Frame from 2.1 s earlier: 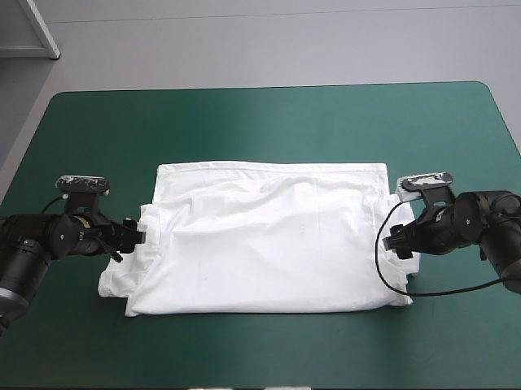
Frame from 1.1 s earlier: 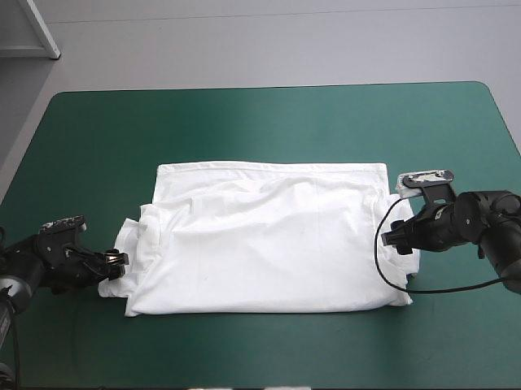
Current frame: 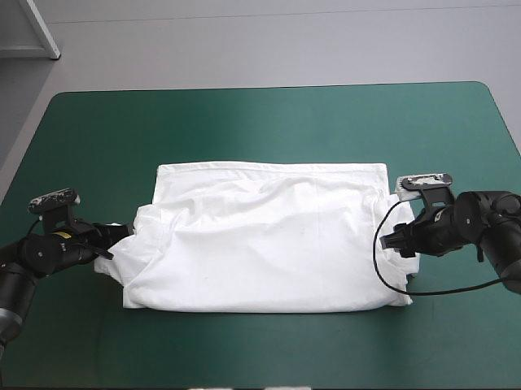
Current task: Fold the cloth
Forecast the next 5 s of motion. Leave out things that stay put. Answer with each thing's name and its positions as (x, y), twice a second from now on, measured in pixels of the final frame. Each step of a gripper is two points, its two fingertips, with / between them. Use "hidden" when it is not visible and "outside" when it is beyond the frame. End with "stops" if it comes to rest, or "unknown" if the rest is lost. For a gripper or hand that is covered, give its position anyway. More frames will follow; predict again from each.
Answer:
white t-shirt: (266, 239) (273, 239) (274, 239) (274, 239) (274, 239) (277, 239) (278, 239) (272, 239) stops
left gripper: (133, 232)/(129, 227) (176, 240)/(169, 234) (218, 263)/(211, 258) (208, 237)/(201, 226) (198, 210)/(191, 195) (182, 203)/(174, 187) (169, 201)/(159, 184) (168, 204)/(158, 187) (167, 206)/(158, 189) (168, 222)/(158, 206) (172, 246)/(160, 235)
right gripper: (381, 244)/(403, 255) (381, 244)/(403, 255) (381, 243)/(403, 255) (385, 233)/(403, 245) (389, 222)/(404, 236) (398, 215)/(407, 223) (389, 216)/(393, 218) (318, 242)/(324, 242) (294, 258)/(302, 258) (317, 263)/(335, 269) (338, 277)/(361, 286)

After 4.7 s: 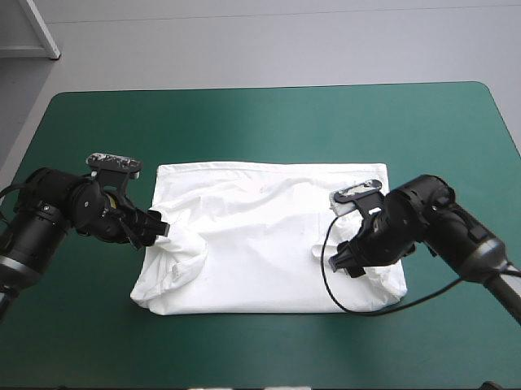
white t-shirt: (269, 240) (269, 240) (269, 240) (269, 240) (269, 235) (269, 217) (269, 206) (270, 195) (270, 186) stops
left gripper: (168, 231)/(159, 214) (175, 257)/(160, 251) (181, 283)/(162, 287) (188, 292)/(166, 299) (186, 284)/(178, 282) (184, 244)/(177, 242) (186, 208)/(176, 209) (188, 172)/(175, 176) (197, 146)/(181, 152) (231, 164)/(213, 168) (265, 182)/(245, 185)
right gripper: (331, 265)/(353, 275) (344, 285)/(367, 295) (357, 305)/(381, 314) (352, 309)/(376, 317) (341, 299)/(364, 304) (346, 274)/(354, 274) (344, 234)/(355, 236) (341, 193)/(356, 198) (342, 162)/(359, 168) (355, 170)/(369, 169) (368, 179)/(378, 171)

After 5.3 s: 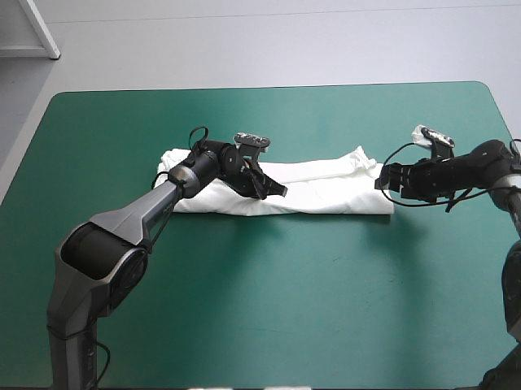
white t-shirt: (273, 186) (272, 185) (271, 178) (273, 168) (268, 166) (243, 171) (219, 185) (219, 186) (225, 184) (232, 181) (292, 177)
left gripper: (286, 193)/(265, 195) (287, 193)/(267, 195) (291, 193)/(271, 196) (289, 186)/(268, 188) (270, 166)/(249, 166) (216, 160)/(195, 162) (187, 163)/(165, 163) (180, 164)/(157, 162) (176, 164)/(153, 161) (172, 164)/(148, 160) (171, 165)/(148, 160)
right gripper: (375, 184)/(384, 171) (362, 182)/(370, 179) (351, 156)/(354, 165) (337, 125)/(341, 129) (323, 116)/(328, 121) (255, 127)/(260, 132) (206, 146)/(228, 150) (215, 155)/(239, 160) (236, 163)/(257, 168) (258, 170)/(276, 176) (320, 166)/(334, 178)

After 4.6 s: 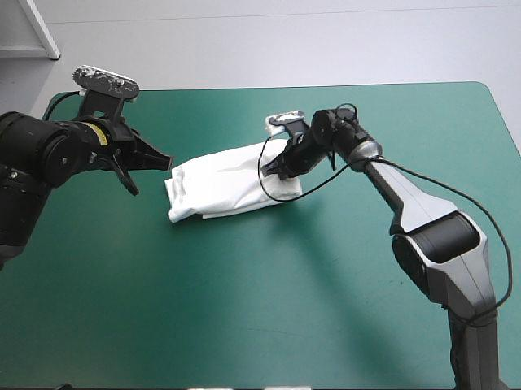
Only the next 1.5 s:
white t-shirt: (233, 180) (307, 176) (382, 172) (429, 170)
right gripper: (262, 171)/(280, 177) (335, 165)/(348, 178) (407, 158)/(415, 180) (453, 154)/(457, 180)

